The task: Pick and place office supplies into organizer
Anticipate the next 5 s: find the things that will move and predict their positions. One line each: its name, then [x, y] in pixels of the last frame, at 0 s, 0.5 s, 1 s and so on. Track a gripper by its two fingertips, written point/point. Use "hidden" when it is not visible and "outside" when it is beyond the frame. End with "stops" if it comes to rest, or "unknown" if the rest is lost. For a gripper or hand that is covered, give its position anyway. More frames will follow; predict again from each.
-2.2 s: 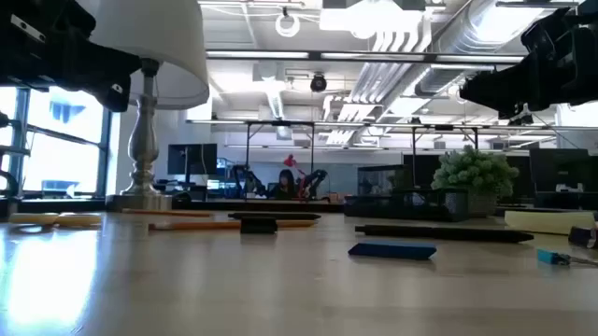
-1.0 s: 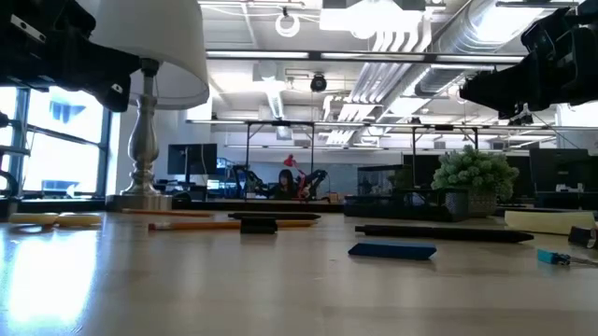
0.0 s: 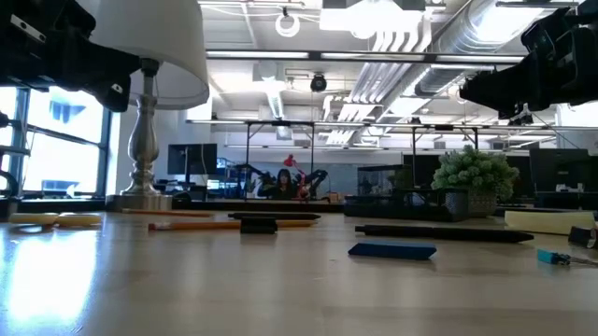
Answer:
black pen: [274, 216] [274, 216] [274, 216] [274, 216] [274, 216] [274, 216] [274, 216] [274, 216] [275, 216] [300, 195] [317, 182]
robot's left gripper: [140, 62]/[140, 62] [140, 62]/[140, 62] [136, 55]/[136, 55] [148, 19]/[148, 19] [195, 79]/[192, 73] [266, 172]/[268, 173] [266, 200]/[268, 202] [266, 215]/[268, 216] [267, 215]/[267, 215] [286, 188]/[286, 188] [297, 175]/[297, 175]
robot's right gripper: [466, 90]/[460, 96] [466, 90]/[460, 96] [466, 90]/[460, 96] [467, 90]/[460, 96] [466, 90]/[460, 96] [463, 83]/[458, 89] [462, 82]/[458, 87] [463, 78]/[458, 86] [458, 74]/[456, 84] [434, 100]/[434, 108] [357, 133]/[359, 134]

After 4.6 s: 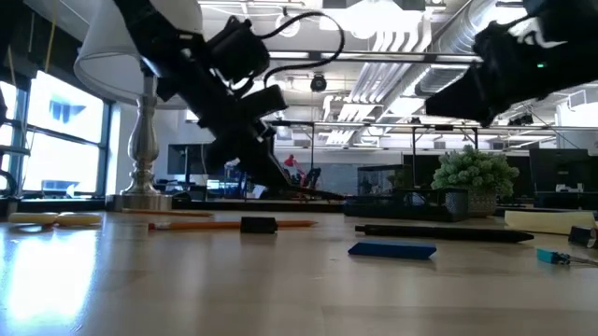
black pen: [305, 191] [320, 179] [332, 170] [334, 168] [333, 170] [322, 192] [293, 213] [286, 217] [288, 206] [292, 178] [296, 151]
robot's left gripper: [291, 183]/[291, 183] [297, 174]/[297, 174] [306, 165]/[306, 165] [310, 161]/[310, 161] [308, 163]/[307, 164] [306, 156]/[304, 161] [298, 108]/[297, 116] [251, 79]/[249, 76] [231, 79]/[229, 77] stops
robot's right gripper: [422, 111]/[423, 116] [345, 136]/[347, 138] [325, 165]/[326, 174] [324, 164]/[325, 177] [322, 163]/[321, 169] [324, 176]/[324, 176] [321, 169]/[321, 169] [287, 195]/[291, 192] [251, 209]/[254, 206] [254, 224]/[255, 223] [256, 175]/[257, 175]

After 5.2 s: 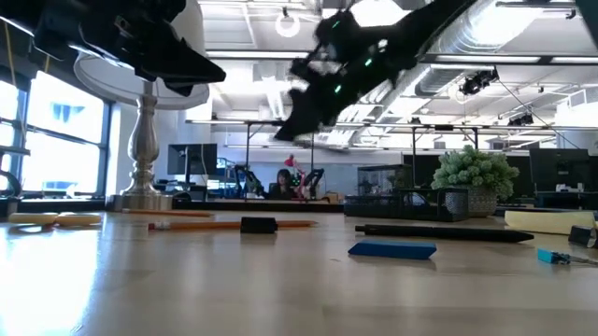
black pen: [298, 140] [371, 117] [384, 139] [383, 163] [384, 180] [384, 190] stops
black pen: [444, 233] [444, 233] [444, 233] [444, 233] [444, 233] [444, 233] [444, 233] [444, 233] [444, 233] [416, 186] [369, 108]
robot's left gripper: [226, 76]/[224, 75] [230, 56]/[228, 54] [229, 60]/[227, 58] [226, 70]/[224, 68] [223, 79]/[221, 77] [222, 81]/[220, 80] [222, 81]/[220, 79] [223, 80]/[221, 78] [220, 86]/[218, 84] stops
robot's right gripper: [278, 135]/[279, 135] [364, 88]/[366, 88] [358, 118]/[360, 118] [359, 133]/[363, 133] [352, 133]/[360, 133] [322, 148]/[324, 151] [364, 172]/[363, 175] [391, 200]/[391, 200] [393, 230]/[394, 225] [391, 230]/[391, 229] [337, 85]/[339, 85]

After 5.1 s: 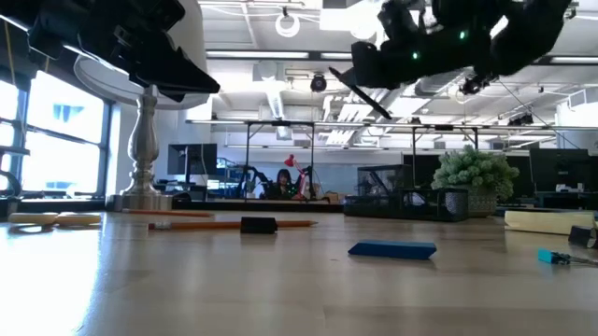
black pen: [360, 92] [377, 128] [377, 150] [379, 184] stops
yellow-handled scissors: [58, 219] [58, 219] [58, 219] [58, 219] [58, 219] [58, 219] [58, 219] [58, 219] [58, 219] [53, 220] [43, 220]
robot's left gripper: [221, 88]/[219, 87] [221, 89]/[219, 87] [228, 101]/[227, 100] [227, 106]/[226, 105] [219, 118]/[218, 117] [209, 142]/[208, 141] [162, 154]/[159, 152] [128, 154]/[123, 153] [81, 196]/[72, 197] [89, 207]/[33, 215] [77, 193]/[36, 196]
robot's right gripper: [341, 81]/[342, 81] [362, 118]/[363, 118] [363, 140]/[365, 140] [360, 138]/[366, 138] [347, 116]/[353, 119] [359, 121]/[363, 125] [341, 133]/[345, 135] [320, 131]/[325, 133] [318, 135]/[321, 138] [321, 141]/[323, 144] [325, 153]/[327, 155]

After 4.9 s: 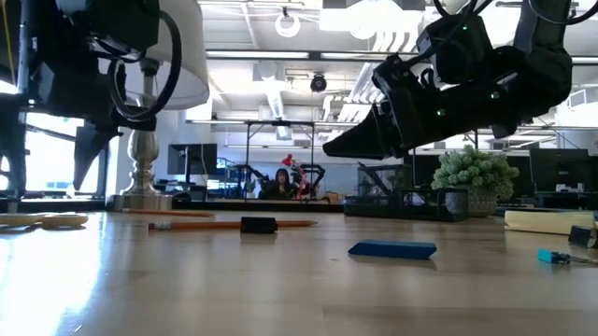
yellow-handled scissors: [43, 220] [43, 220] [56, 220] [72, 219] [172, 213] [276, 209] [304, 215] [333, 221] [343, 224] [352, 196] [378, 127]
large black binder clip: [259, 225] [259, 225] [259, 225] [259, 225] [259, 225] [253, 231] [237, 247] [222, 263] [216, 270] stops
orange pencil with red eraser: [232, 225] [232, 225] [232, 225] [232, 225] [232, 225] [234, 225] [236, 225] [238, 225] [236, 226] [250, 230] [294, 239]
robot's left gripper: [79, 193]/[32, 196] [73, 215]/[37, 218] [83, 228]/[51, 233] [82, 232]/[70, 234] [182, 167]/[173, 170] [298, 69]/[298, 69] [290, 98]/[290, 98] [276, 140]/[276, 140] [264, 161]/[264, 161] [266, 163]/[266, 163] [236, 183]/[236, 183]
robot's right gripper: [324, 152]/[326, 154] [328, 154]/[329, 156] [331, 155]/[334, 157] [331, 155]/[334, 157] [332, 143]/[334, 145] [385, 62]/[388, 65] [399, 140]/[400, 144] [389, 197]/[393, 196] [379, 219]/[382, 215] [383, 232]/[384, 230] [399, 147]/[399, 147]

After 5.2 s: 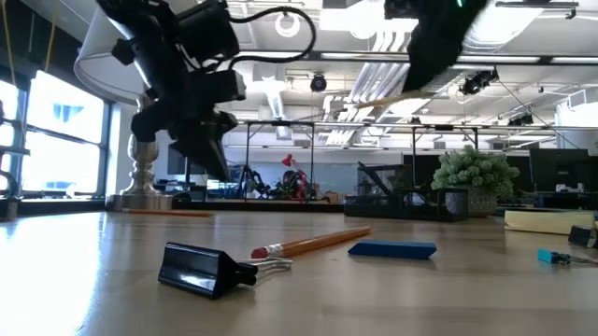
yellow-handled scissors: [388, 100] [392, 108] [400, 122] [406, 125] [415, 128] [424, 130] [421, 141] [417, 152] [415, 157] stops
robot's left gripper: [228, 179]/[228, 179] [217, 133]/[217, 133] [212, 133]/[212, 133] [212, 132]/[212, 132] [212, 132]/[212, 132] [211, 132]/[211, 132] [215, 126]/[215, 126] [215, 127]/[215, 127] [215, 127]/[215, 127] [213, 130]/[213, 130] [210, 130]/[210, 130]
robot's right gripper: [404, 98]/[404, 98] [412, 93]/[412, 92] [419, 95]/[419, 95] [427, 101]/[427, 101] [432, 103]/[432, 102] [449, 110]/[449, 110] [449, 116]/[448, 115] [437, 127]/[436, 126] [430, 135]/[427, 132] [411, 111]/[409, 104] [456, 112]/[459, 108]

